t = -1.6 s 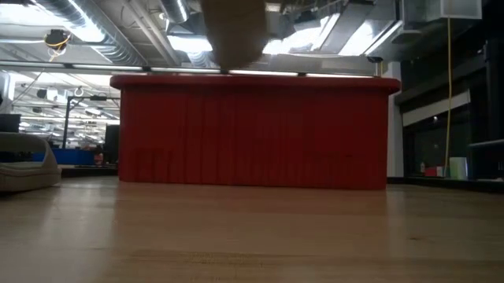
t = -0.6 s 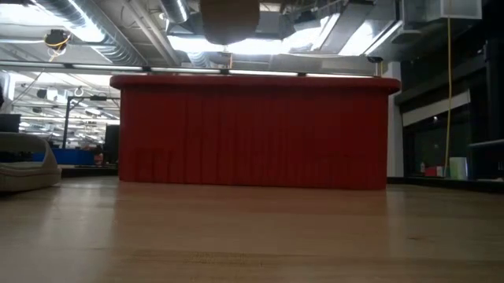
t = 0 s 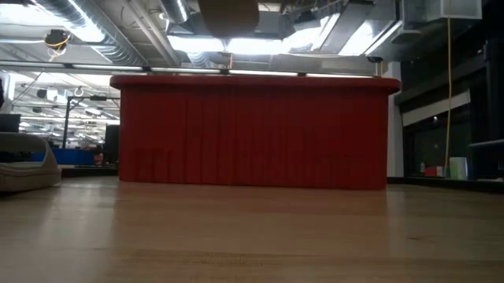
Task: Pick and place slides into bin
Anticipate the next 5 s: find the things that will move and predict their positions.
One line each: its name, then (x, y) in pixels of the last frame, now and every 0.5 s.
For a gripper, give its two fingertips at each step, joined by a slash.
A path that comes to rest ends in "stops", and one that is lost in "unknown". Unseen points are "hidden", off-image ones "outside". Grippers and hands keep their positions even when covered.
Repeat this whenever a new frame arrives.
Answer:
beige slide sandal: (228, 8) (227, 7) (226, 6) (221, 7) (220, 10) (230, 19) (230, 39) (233, 67) (235, 88) hidden hidden
left gripper: outside outside outside outside outside outside (219, 30)/(224, 26) (223, 62)/(228, 59) (226, 89)/(231, 86) (227, 104)/(231, 100) (222, 115)/(227, 112)
right gripper: outside outside outside outside outside outside (281, 19)/(280, 14) (296, 26)/(294, 22) (297, 31)/(294, 26) (298, 33)/(296, 28) (300, 34)/(297, 30)

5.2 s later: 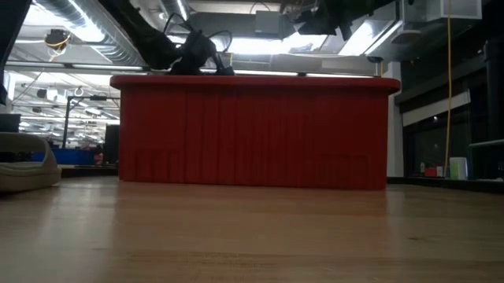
left gripper: (220, 119)/(225, 116) (222, 130)/(227, 127) (225, 135)/(230, 132) (225, 138)/(230, 135) (224, 141)/(230, 138) (221, 144)/(231, 140) (218, 146)/(233, 140) (215, 137)/(233, 131) (214, 123)/(231, 116) (215, 95)/(230, 88) (201, 48)/(210, 44)
right gripper: (300, 35)/(298, 31) (300, 34)/(297, 30) (300, 34)/(297, 30) (300, 34)/(297, 30) (300, 34)/(297, 30) (300, 34)/(297, 30) (300, 34)/(297, 30) (301, 36)/(298, 32) (302, 39)/(299, 34) (300, 37)/(298, 33) (295, 26)/(293, 21)

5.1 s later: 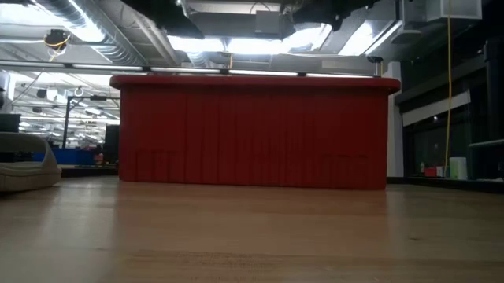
left gripper: (197, 39)/(205, 36) (157, 13)/(164, 10) outside outside outside outside outside outside outside outside outside
right gripper: (294, 24)/(292, 18) (295, 9)/(293, 5) (296, 8)/(294, 3) (297, 7)/(295, 2) (298, 11)/(296, 6) (299, 14)/(297, 9) (299, 14)/(297, 9) (299, 14)/(297, 9) (296, 20)/(297, 12) stops

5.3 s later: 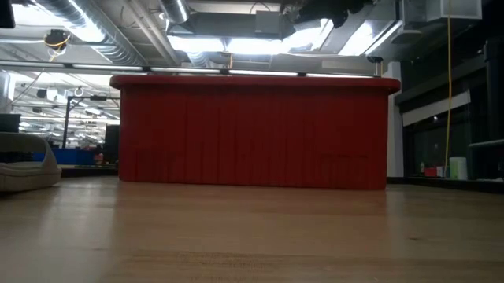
beige slide sandal: (24, 163) (24, 163) (24, 163) (24, 162) (26, 157) (68, 105) (110, 53) (149, 15) (160, 11) (179, 25) (192, 53)
left gripper: outside outside outside outside outside outside outside outside outside (181, 16)/(186, 12) (185, 41)/(190, 37)
right gripper: (294, 24)/(298, 14) (294, 24)/(298, 13) (297, 18)/(297, 9) (298, 16)/(297, 8) (298, 14)/(296, 8) (297, 18)/(297, 10) (295, 22)/(297, 12) outside outside outside outside

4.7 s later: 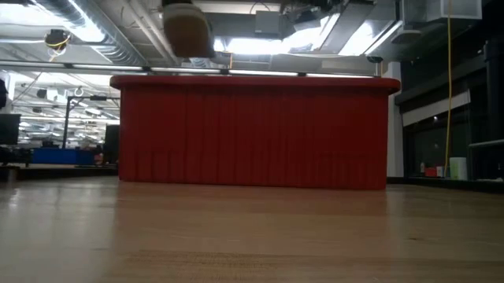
beige slide sandal: (188, 31) (194, 63) (198, 87) hidden hidden hidden hidden hidden hidden hidden hidden
left gripper: (181, 16)/(186, 12) (187, 53)/(192, 50) (192, 80)/(198, 77) (196, 97)/(201, 94) (197, 116)/(202, 113) (196, 124)/(201, 121) (196, 130)/(201, 127) (194, 135)/(202, 131) (192, 137)/(204, 132) (189, 139)/(206, 133) (185, 127)/(203, 120)
right gripper: outside outside (287, 19)/(285, 14) (288, 21)/(286, 17) (291, 29)/(289, 24) (293, 34)/(291, 29) (295, 38)/(292, 34) stops

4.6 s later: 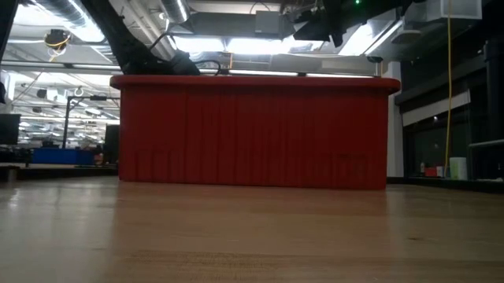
left gripper: (189, 140)/(206, 134) (184, 124)/(202, 117) (179, 107)/(197, 100) (172, 89)/(190, 82) (159, 64)/(172, 58) (145, 38)/(154, 34) (129, 50)/(134, 45) (132, 75)/(136, 69) (131, 68)/(135, 62) stops

